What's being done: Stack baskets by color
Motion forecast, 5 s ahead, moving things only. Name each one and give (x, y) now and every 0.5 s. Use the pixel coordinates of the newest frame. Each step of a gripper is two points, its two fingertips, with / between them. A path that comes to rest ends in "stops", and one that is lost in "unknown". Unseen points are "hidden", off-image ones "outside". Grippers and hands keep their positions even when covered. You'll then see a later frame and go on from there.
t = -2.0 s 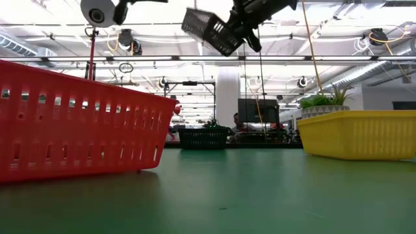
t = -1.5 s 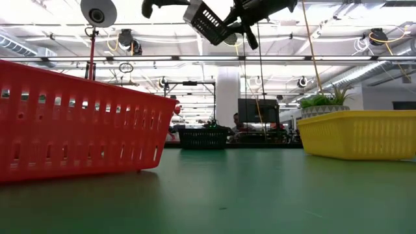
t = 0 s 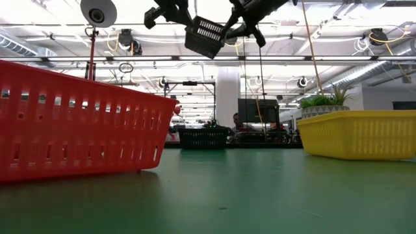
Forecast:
black plastic basket: (205, 37) (204, 34) (202, 37) (201, 38) (201, 42) (201, 44) (203, 42) (210, 44) (213, 43) (213, 33) (203, 68)
robot's left gripper: (193, 22)/(194, 22) (190, 21)/(191, 20) (185, 31)/(185, 31) (183, 34)/(183, 34) (185, 35)/(185, 34) (184, 35)/(185, 34) (186, 34)/(186, 33) (180, 33)/(188, 16) (151, 11)/outside (126, 23)/(132, 15) (137, 21)/(143, 13)
robot's right gripper: (220, 33)/(223, 37) (236, 15)/(242, 27) outside (218, 21)/(212, 19) (219, 35)/(216, 34) (220, 44)/(217, 42) (220, 44)/(219, 43) (219, 44)/(219, 43) (217, 39)/(217, 39) (214, 29)/(214, 29) (204, 67)/(204, 67)

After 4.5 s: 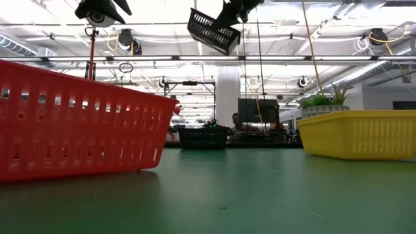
black plastic basket: (213, 33) (203, 68) (200, 98) (201, 106) (203, 119) (204, 127) (201, 125) (201, 129) (201, 132) stops
robot's left gripper: (126, 23)/(132, 15) (137, 21)/(143, 13) (146, 22)/(154, 14) (127, 43)/(135, 35) (127, 47)/(135, 39) (129, 49)/(137, 41) (129, 49)/(137, 41) (130, 49)/(137, 40) (132, 39)/(139, 28) stops
robot's right gripper: (214, 29)/(214, 29) (204, 67)/(204, 67) (203, 97)/(203, 97) (203, 106)/(203, 106) (206, 116)/(206, 116) (208, 124)/(208, 124) (204, 122)/(204, 122) (205, 124)/(205, 122) (209, 99)/(212, 98) (252, 40)/(258, 46) outside

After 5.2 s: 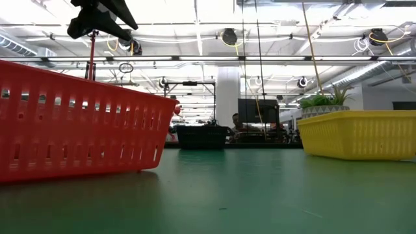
robot's left gripper: (131, 39)/(138, 29) outside outside outside outside outside outside outside outside outside outside
robot's right gripper: outside outside outside outside outside outside outside outside outside outside (320, 15)/(319, 16)

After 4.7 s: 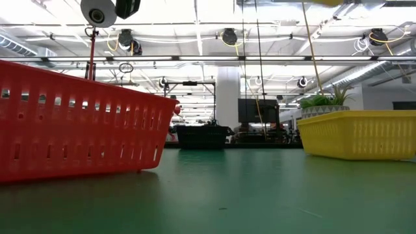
yellow plastic basket: (326, 1) (361, 27) (358, 64) (356, 93) (356, 105) (354, 107) (354, 113) (355, 119) (355, 120) (358, 117) (361, 117)
robot's left gripper: outside (189, 2)/outside (190, 7)/outside stops
robot's right gripper: outside (328, 34)/(327, 34) (326, 64)/(326, 65) (320, 83)/(319, 83) (319, 91)/(319, 91) (318, 93)/(317, 93) (318, 92)/(317, 94) (320, 91)/(315, 95) (317, 93)/(316, 94) (320, 91)/(320, 91) (326, 93)/(326, 93)

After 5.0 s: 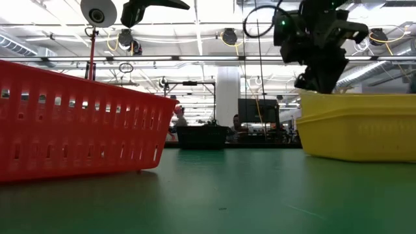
yellow plastic basket: (361, 117) (364, 127) stops
red plastic basket: (79, 125) (79, 125) (79, 125) (79, 125) (79, 125) (79, 125) (79, 125) (79, 125) (79, 124) (77, 122) (81, 109)
robot's left gripper: (190, 7)/outside (190, 7)/outside (190, 4)/outside outside outside outside outside outside outside outside outside
robot's right gripper: (326, 93)/(326, 93) (331, 110)/(328, 112) (319, 93)/(315, 99) (309, 35)/(308, 45) outside outside outside stops

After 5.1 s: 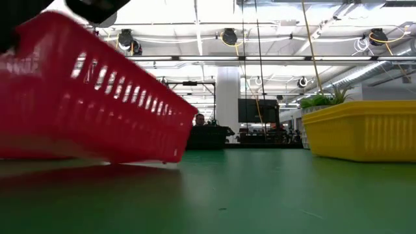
red plastic basket: (84, 101) (128, 75) (164, 44) (172, 17) (166, 8) (141, 10) (110, 22) (78, 39) (65, 57) (58, 77) (53, 87)
robot's left gripper: (8, 64)/outside (97, 41)/(96, 41) (143, 12)/(143, 12) outside outside outside outside (62, 3)/(61, 2) (53, 22)/(51, 22) (48, 48)/(48, 48) (43, 60)/(42, 60)

